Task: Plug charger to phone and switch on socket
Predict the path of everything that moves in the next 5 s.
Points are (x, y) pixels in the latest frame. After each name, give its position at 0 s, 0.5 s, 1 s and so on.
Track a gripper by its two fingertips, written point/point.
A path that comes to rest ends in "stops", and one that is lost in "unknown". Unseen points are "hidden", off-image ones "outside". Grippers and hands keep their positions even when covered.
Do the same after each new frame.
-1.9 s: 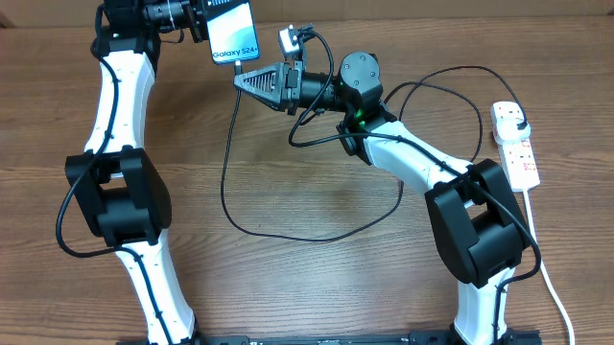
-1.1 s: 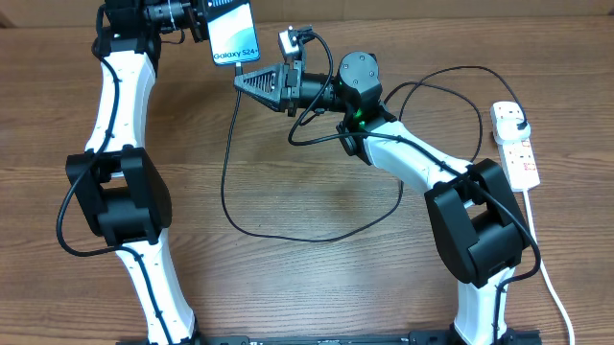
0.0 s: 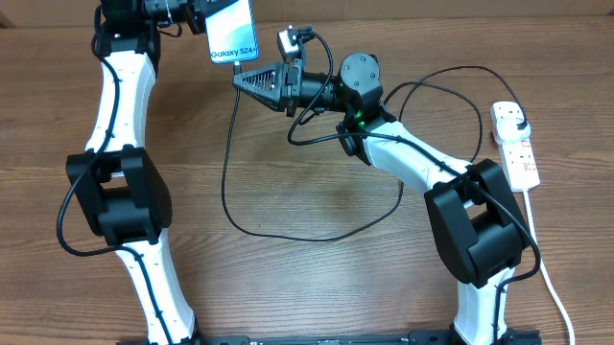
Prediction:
robot's right gripper: (239, 80)/(239, 80) (238, 79)/(238, 79) (238, 78)/(238, 78) (238, 79)/(238, 79) (240, 80)/(240, 80) (240, 80)/(240, 80) (240, 79)/(240, 79) (240, 79)/(240, 80) (248, 57)/(250, 72) (258, 53)/(262, 77) (290, 94)/(306, 123)

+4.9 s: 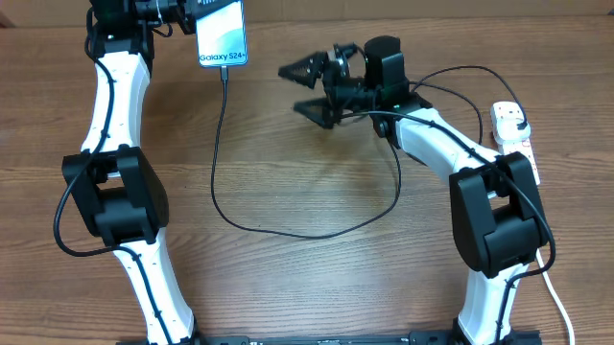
Galaxy smartphone: (220, 27) (222, 34) (245, 64) (282, 109) (304, 131) (305, 142) (304, 153) (305, 158) (308, 155) stops
black charger cable: (366, 147) (366, 149) (371, 156) (379, 167) (383, 171) (385, 173) stops
robot's left gripper: outside (239, 1)/(239, 1) (260, 33)/(260, 32) (297, 101)/(297, 101) (314, 116)/(315, 116) (316, 130)/(317, 130) (314, 139)/(314, 139) (313, 144)/(314, 144) (314, 141)/(315, 141) stops
robot's right gripper: (285, 81)/(299, 110) (313, 133)/(341, 155) (340, 123)/(375, 141) (346, 128)/(383, 145) (367, 129)/(403, 149) (388, 128)/(421, 148) stops

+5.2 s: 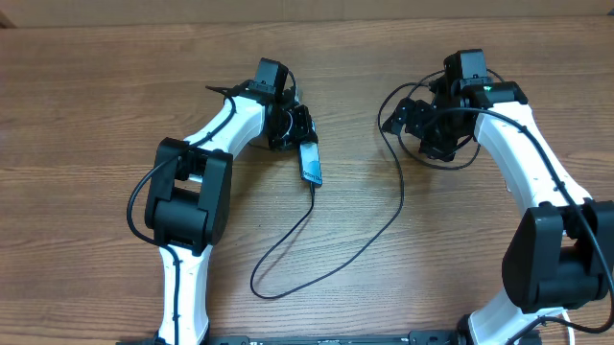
robot's left gripper: (309, 141)/(314, 139) (309, 142)/(314, 139) (307, 142)/(315, 139) (307, 143)/(315, 139) (305, 144)/(316, 139) (301, 148)/(313, 142) (300, 149)/(312, 143) (296, 151)/(309, 145) (292, 152)/(307, 146) (286, 154)/(310, 143) (253, 163)/(292, 151)

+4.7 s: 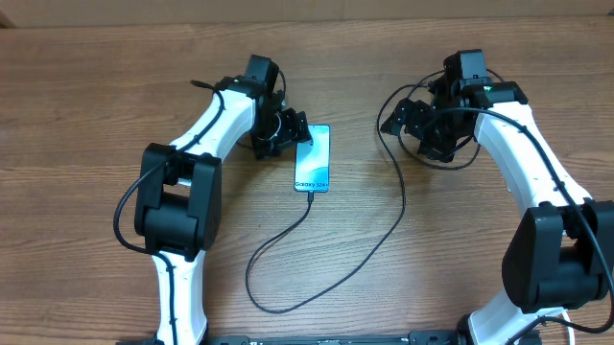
robot's left gripper: (278, 154)/(309, 142) (233, 163)/(275, 155) (196, 128)/(249, 118) (189, 132)/(244, 121) stops
robot's right gripper: (385, 130)/(419, 149) (384, 129)/(420, 149) (384, 129)/(420, 149) (384, 129)/(420, 149) (383, 129)/(420, 149) (401, 86)/(434, 109) (521, 58)/(554, 90) (535, 87)/(572, 117) (513, 118)/(548, 146) (511, 116)/(546, 141) (501, 121)/(534, 144)

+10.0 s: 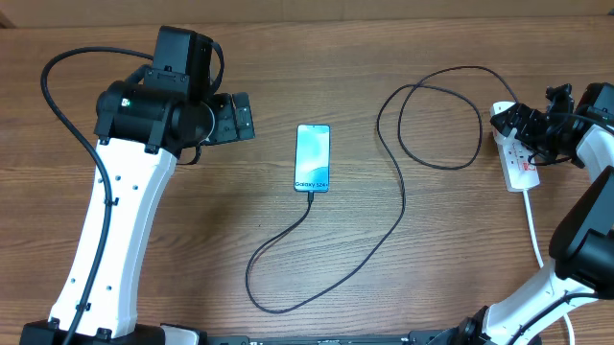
robot's left gripper: (190, 132)/(244, 121) (190, 132)/(244, 121) (189, 132)/(244, 121) (190, 132)/(244, 121) (190, 132)/(244, 121) (189, 132)/(244, 121) (190, 132)/(244, 121) (189, 133)/(243, 123) (183, 123)/(238, 113) (183, 152)/(234, 144) (167, 167)/(217, 163)
robot's right gripper: (492, 122)/(522, 140) (493, 125)/(522, 149) (518, 114)/(551, 144) (545, 128)/(583, 170) (548, 133)/(585, 176) stops

